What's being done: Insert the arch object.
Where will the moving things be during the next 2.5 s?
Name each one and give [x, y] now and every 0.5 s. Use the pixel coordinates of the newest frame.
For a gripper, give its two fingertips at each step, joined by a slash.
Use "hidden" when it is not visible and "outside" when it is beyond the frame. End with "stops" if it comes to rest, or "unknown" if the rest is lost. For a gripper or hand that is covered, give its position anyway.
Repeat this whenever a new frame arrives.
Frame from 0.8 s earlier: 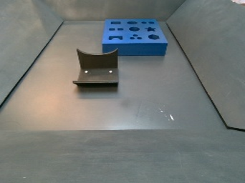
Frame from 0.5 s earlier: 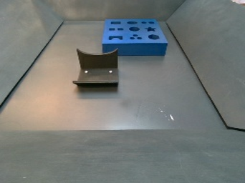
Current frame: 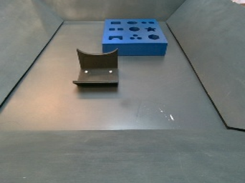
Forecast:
yellow arch peg: hidden hidden [127, 10] [122, 21] [115, 23] [114, 25]
robot gripper: outside outside [129, 5]/[126, 3] [123, 16]/[121, 14] [116, 19]/[115, 17] [114, 21]/[113, 19]

